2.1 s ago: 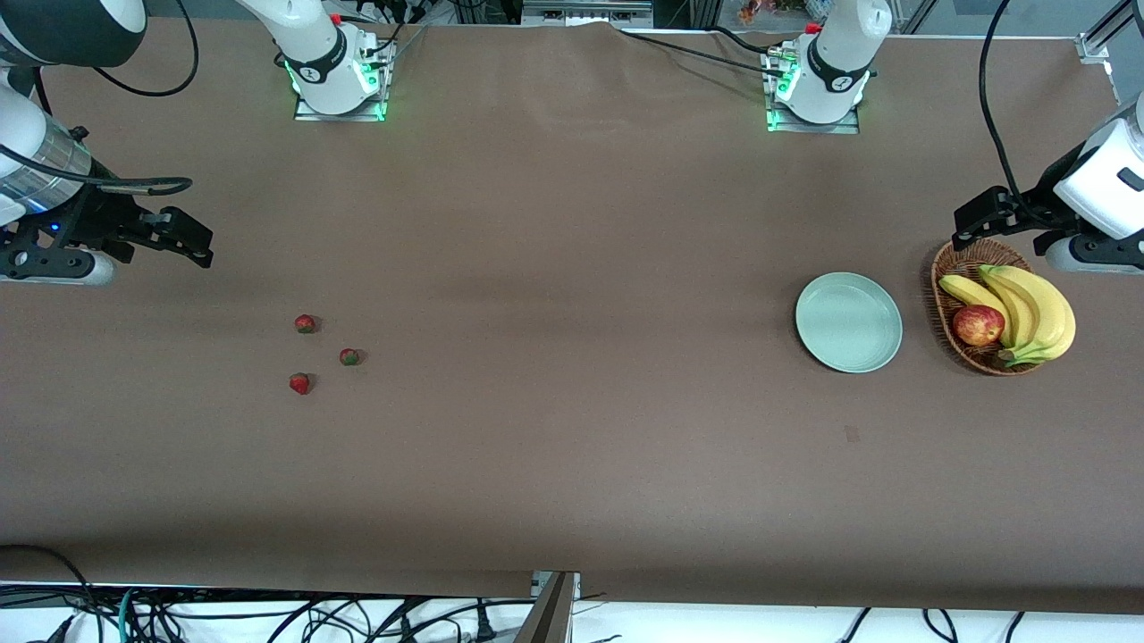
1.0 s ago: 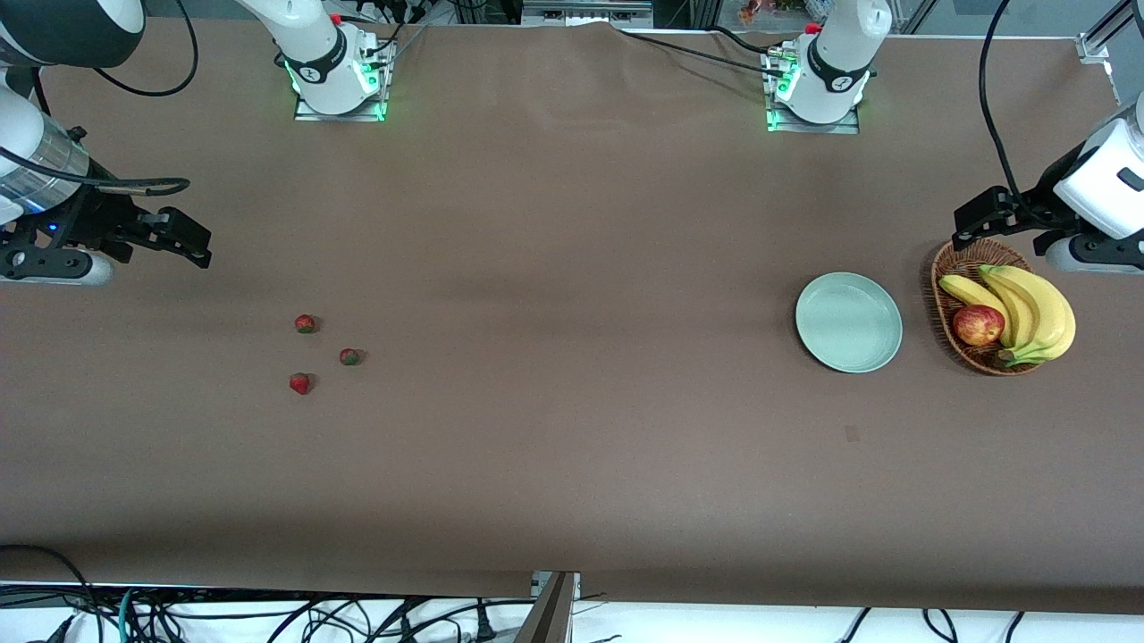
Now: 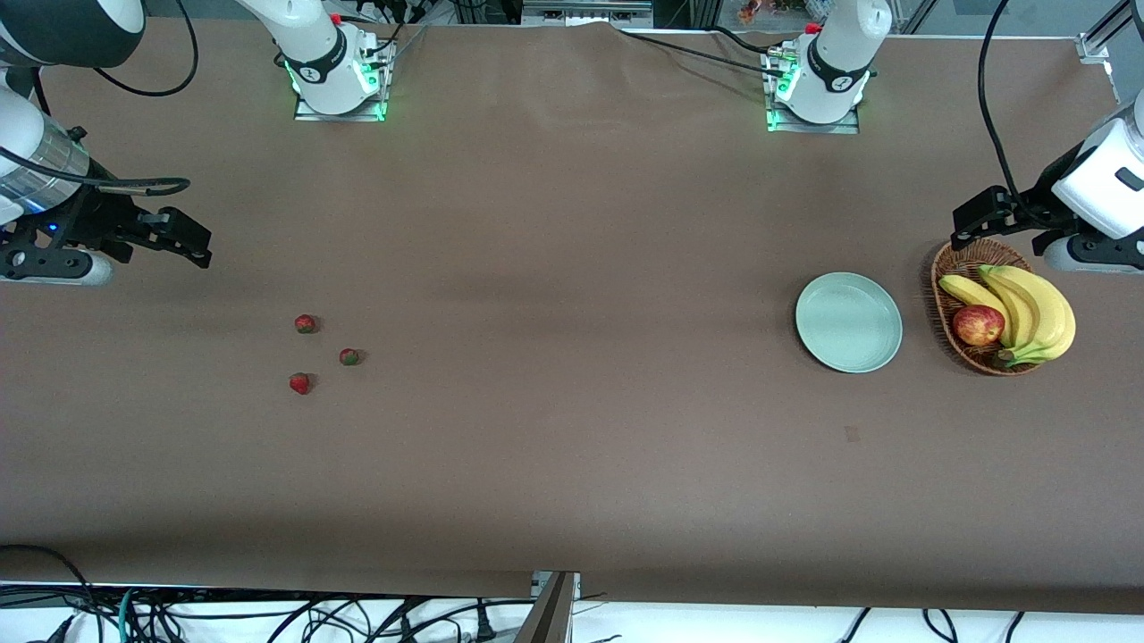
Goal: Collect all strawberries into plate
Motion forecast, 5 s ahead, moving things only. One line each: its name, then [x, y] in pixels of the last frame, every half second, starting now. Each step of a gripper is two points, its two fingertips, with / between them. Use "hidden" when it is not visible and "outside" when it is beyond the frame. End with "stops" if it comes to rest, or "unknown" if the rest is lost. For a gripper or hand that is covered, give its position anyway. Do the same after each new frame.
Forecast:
small red strawberry: [350, 357] [350, 357] [350, 357] [350, 357] [350, 357] [350, 357] [380, 361] [415, 364] hidden hidden hidden
robot's left gripper: [955, 243]/[1031, 247] [955, 243]/[1030, 247] [953, 243]/[1028, 247] [953, 243]/[1028, 247] [951, 242]/[1027, 247] [951, 242]/[1026, 247] [951, 242]/[1026, 247] [951, 242]/[1026, 247] [946, 243]/[1021, 246] [932, 242]/[1006, 245] [891, 260]/[961, 265]
robot's right gripper: [132, 258]/[205, 262] [209, 281]/[275, 281] [294, 329]/[345, 328] [320, 343]/[362, 343] [330, 353]/[364, 353] [341, 356]/[357, 356] [346, 363]/[362, 362] [438, 354]/[454, 356] [590, 314]/[606, 318] [626, 305]/[640, 309] [607, 313]/[645, 326]

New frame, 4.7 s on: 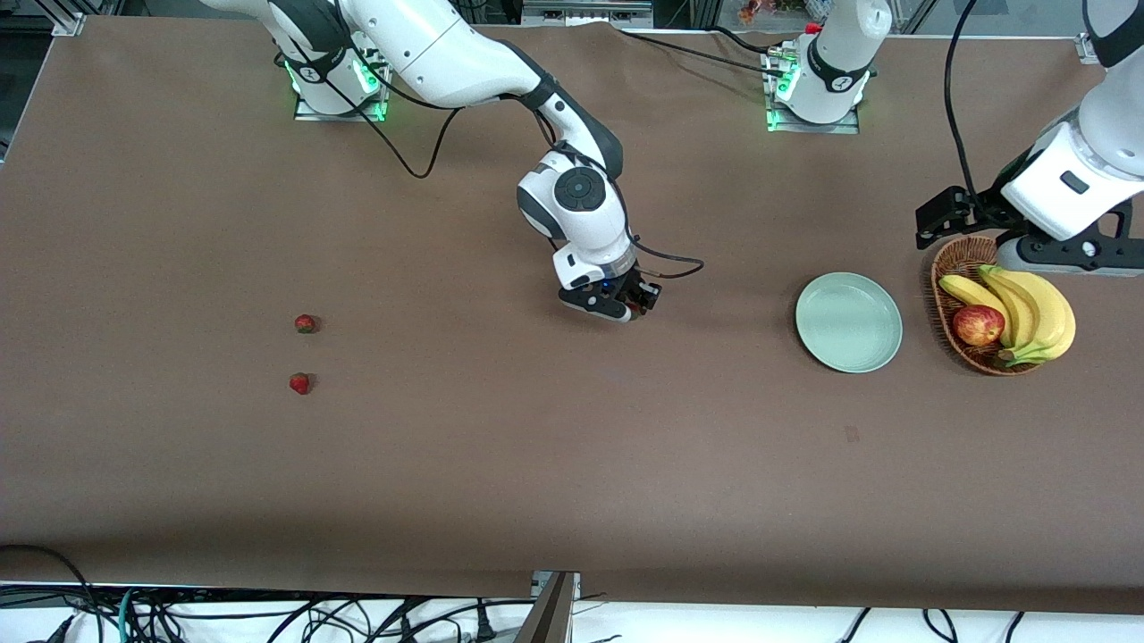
small red strawberry: hidden hidden [629, 311] [629, 311] hidden hidden hidden hidden hidden hidden [846, 357]
small red strawberry: [300, 382] [300, 382] hidden [300, 382] [300, 382] [300, 382] [300, 382] hidden hidden hidden [610, 307]
robot's left gripper: [920, 242]/[994, 246] [866, 273]/[931, 279] [725, 288]/[782, 287] [615, 290]/[664, 286] [610, 299]/[655, 294] [608, 307]/[653, 302] [613, 311]/[648, 307] [622, 313]/[639, 311] [668, 331]/[684, 329] [804, 334]/[822, 334] [836, 315]/[856, 316]
robot's right gripper: [624, 304]/[644, 310] [571, 325]/[611, 339] [368, 368]/[414, 373] [271, 369]/[313, 368] [271, 373]/[311, 371] [276, 386]/[311, 384] [286, 386]/[303, 386] [294, 388]/[309, 387] [331, 389]/[347, 391] [433, 366]/[448, 371] [561, 328]/[575, 334]

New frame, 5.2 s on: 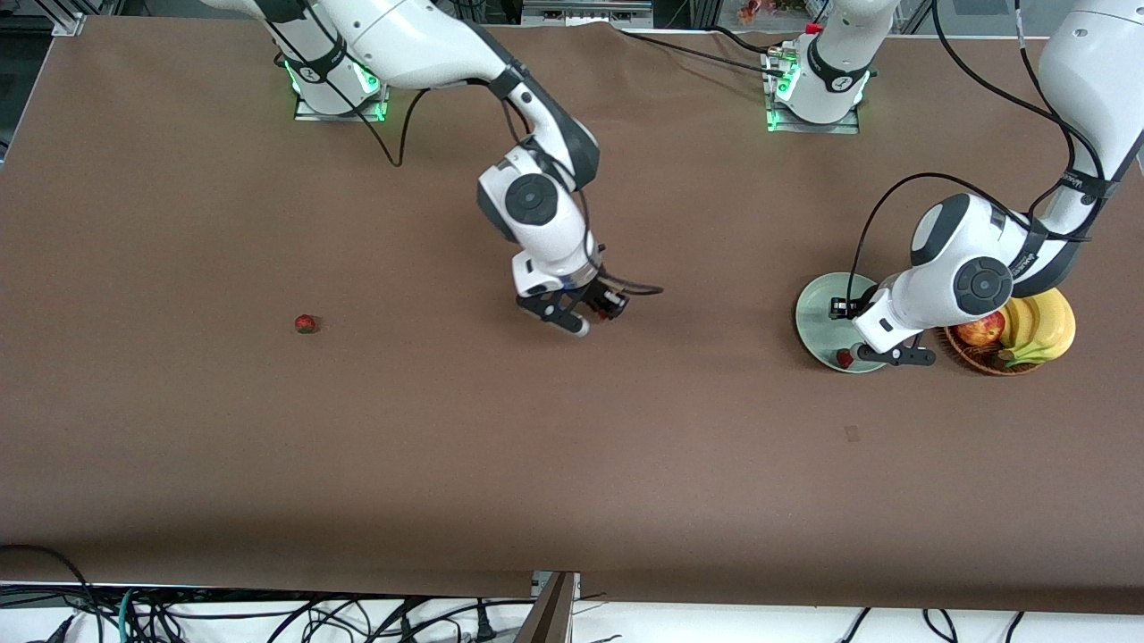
robot's left gripper: [834, 313]/[857, 315] [822, 314]/[869, 319] [803, 317]/[853, 321] [741, 310]/[791, 312] [644, 289]/[691, 287] [621, 295]/[666, 291] [614, 308]/[658, 302] [623, 309]/[647, 306] [638, 317]/[652, 315] [753, 336]/[768, 334] [834, 337]/[849, 337]
robot's right gripper: [596, 309]/[610, 315] [623, 296]/[635, 301] [607, 303]/[635, 316] [523, 316]/[560, 334] [360, 340]/[404, 348] [276, 337]/[318, 337] [286, 317]/[322, 316] [281, 319]/[311, 317] [295, 322]/[310, 321] [303, 331]/[318, 331] [366, 348]/[382, 351]

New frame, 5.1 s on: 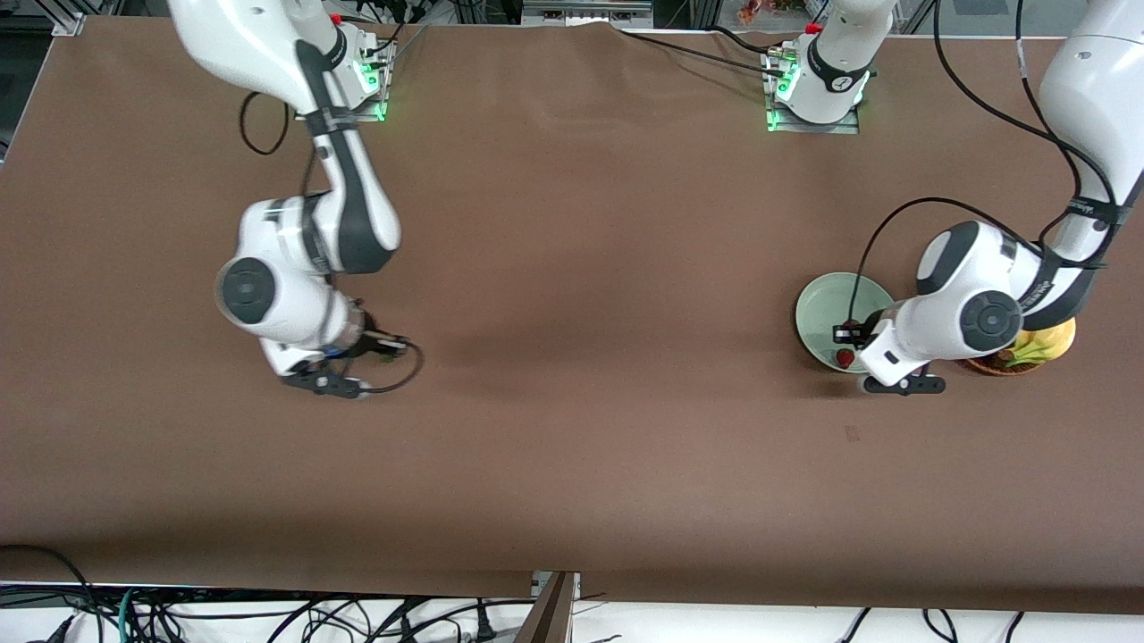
robot's left gripper: [840, 337]/[854, 337] [846, 331]/[873, 333] [834, 331]/[883, 335] [832, 327]/[887, 330] [806, 314]/[860, 313] [718, 298]/[772, 293] [636, 285]/[685, 272] [591, 293]/[637, 282] [587, 320]/[631, 310] [595, 320]/[620, 314] [601, 323]/[617, 319]
robot's right gripper: [380, 347]/[396, 351] [536, 328]/[551, 334] [601, 308]/[614, 314] [593, 312]/[620, 327] [499, 324]/[544, 347] [367, 322]/[418, 345] [248, 275]/[302, 294] [197, 253]/[255, 269] [179, 222]/[240, 236] [163, 230]/[227, 241] [143, 232]/[211, 243]

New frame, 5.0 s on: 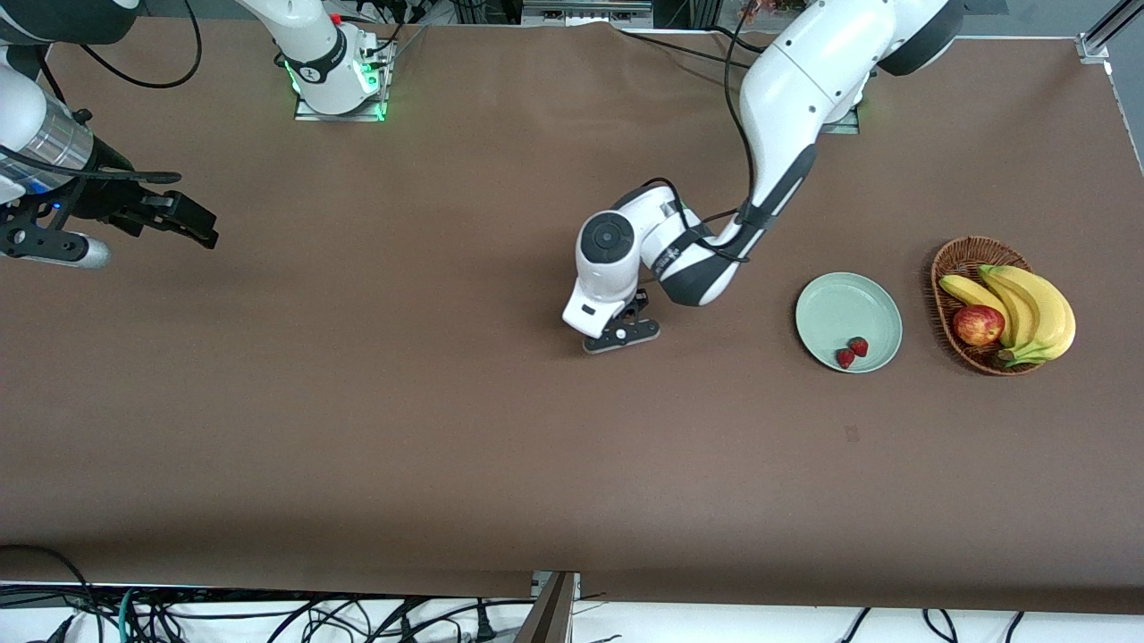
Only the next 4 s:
robot's left gripper: [600, 322]/[616, 318] [734, 346]/[753, 342] [820, 323]/[839, 322] [820, 316]/[856, 314] [871, 316]/[931, 317] [925, 288]/[994, 295] [923, 248]/[996, 256] [933, 227]/[1006, 234] [939, 227]/[1009, 233]

